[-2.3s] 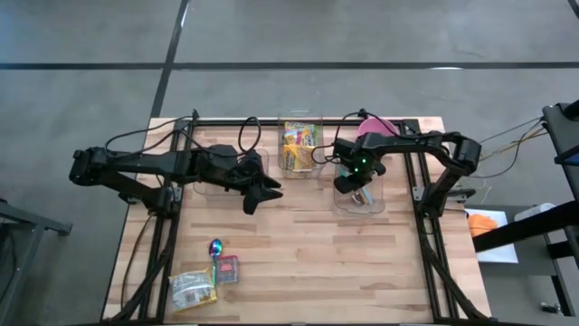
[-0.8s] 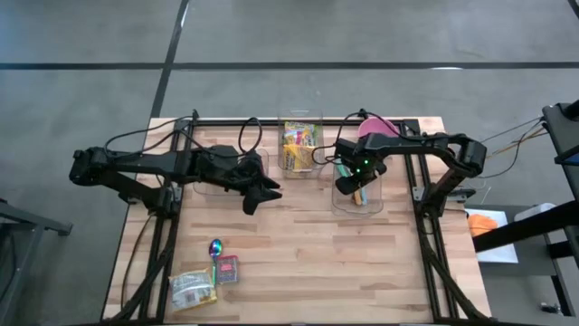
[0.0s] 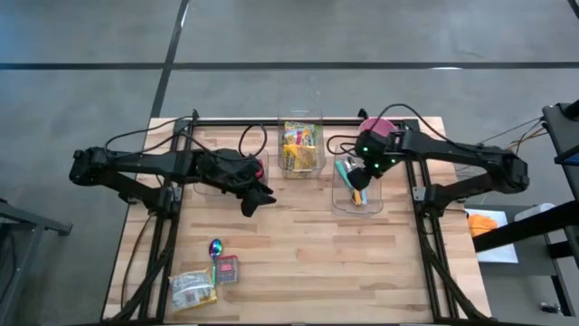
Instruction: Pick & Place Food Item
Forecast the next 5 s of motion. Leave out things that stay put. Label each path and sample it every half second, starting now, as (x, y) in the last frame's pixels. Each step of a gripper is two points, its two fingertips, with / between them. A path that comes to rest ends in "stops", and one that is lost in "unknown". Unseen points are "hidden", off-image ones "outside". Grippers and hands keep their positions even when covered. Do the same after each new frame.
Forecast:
robot's left gripper: (272, 193)/(276, 201) (259, 202)/(263, 211) (240, 229)/(240, 242) (219, 251)/(229, 255) (215, 262)/(226, 262) (213, 262)/(226, 263) (208, 260)/(230, 261) (219, 263)/(240, 262) (215, 267)/(236, 269) stops
robot's right gripper: (354, 182)/(361, 177) (345, 186)/(349, 180) (345, 200)/(347, 194) (337, 210)/(339, 202) (327, 220)/(329, 211) stops

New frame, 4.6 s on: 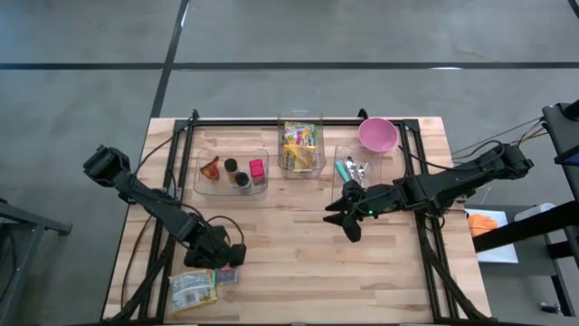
spice tin with red lid: (227, 270) (228, 271) (229, 271) (230, 272) (254, 234) (276, 196) (283, 186) (284, 184) (287, 183) (291, 178) (293, 175)
robot's left gripper: (215, 268)/(237, 267) (218, 268)/(240, 268) (222, 271)/(243, 272) (226, 271)/(242, 273) (255, 236)/(268, 240) (275, 188)/(287, 191) (281, 177)/(293, 182) (284, 178)/(295, 187) (286, 179)/(296, 188) (293, 174)/(301, 182) (296, 170)/(303, 178)
robot's right gripper: (323, 220)/(325, 210) (323, 220)/(325, 210) (324, 220)/(325, 211) (324, 220)/(325, 211) (319, 216)/(321, 210) (320, 202)/(328, 196) (301, 199)/(310, 192) (291, 202)/(303, 191) (286, 202)/(301, 188) (287, 197)/(302, 182) (289, 187)/(305, 172)

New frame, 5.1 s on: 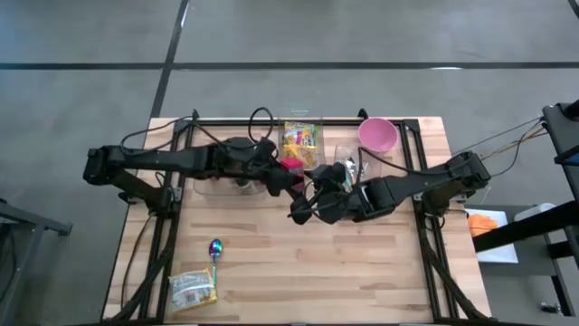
spice tin with red lid: (293, 175) (294, 177) (293, 176) (293, 175) (293, 176) (294, 178) (294, 183) (291, 199) (286, 214) (282, 222) (279, 225)
robot's left gripper: (296, 171)/(303, 179) (296, 175)/(302, 185) (296, 176)/(301, 186) (294, 175)/(301, 183) (292, 175)/(301, 185) (292, 176)/(300, 185) (292, 177)/(300, 188) (285, 196)/(280, 215) (276, 198)/(268, 218) (274, 200)/(266, 218) (276, 204)/(267, 221)
robot's right gripper: (287, 186)/(304, 172) (285, 188)/(300, 175) (288, 185)/(300, 175) (290, 180)/(300, 174) (292, 183)/(301, 176) (292, 185)/(300, 178) (292, 187)/(300, 180) (293, 210)/(297, 201) (291, 222)/(294, 213) (285, 232)/(288, 222) (283, 234)/(286, 225)

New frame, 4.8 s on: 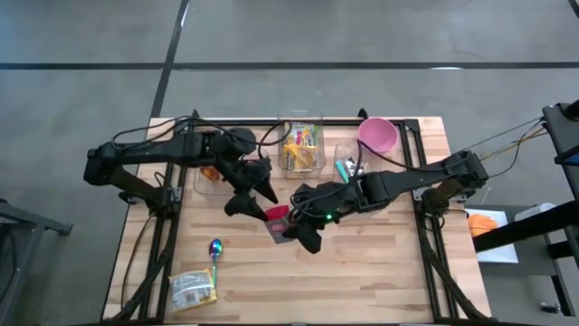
spice tin with red lid: (280, 224) (278, 226) (276, 226) (276, 226) (274, 224) (266, 214) (257, 204) (240, 187) (224, 181) (216, 177) (219, 178)
robot's left gripper: (276, 204)/(267, 221) (280, 209)/(271, 227) (280, 218)/(270, 232) (278, 220)/(271, 230) (277, 220)/(271, 230) (275, 218)/(269, 228) (263, 204)/(259, 214) (237, 182)/(237, 194) (213, 171)/(218, 182) (209, 176)/(217, 185) (210, 172)/(219, 180)
robot's right gripper: (284, 234)/(286, 225) (280, 237)/(283, 227) (279, 237)/(281, 227) (279, 237)/(281, 227) (278, 239)/(280, 227) (278, 238)/(280, 226) (281, 231)/(283, 219) (292, 217)/(295, 204) (308, 204)/(312, 191) stops

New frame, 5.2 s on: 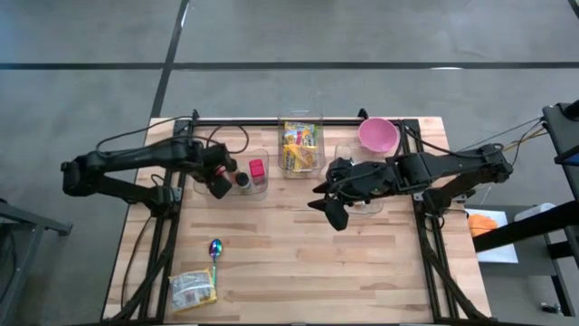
robot's left gripper: (210, 174)/(219, 182) (212, 179)/(221, 187) (214, 180)/(223, 187) (215, 183)/(223, 190) (217, 185)/(225, 192) (215, 188)/(224, 196) (216, 188)/(225, 196) (214, 186)/(227, 197) (216, 182)/(228, 194) (213, 182)/(226, 193) (211, 179)/(223, 191)

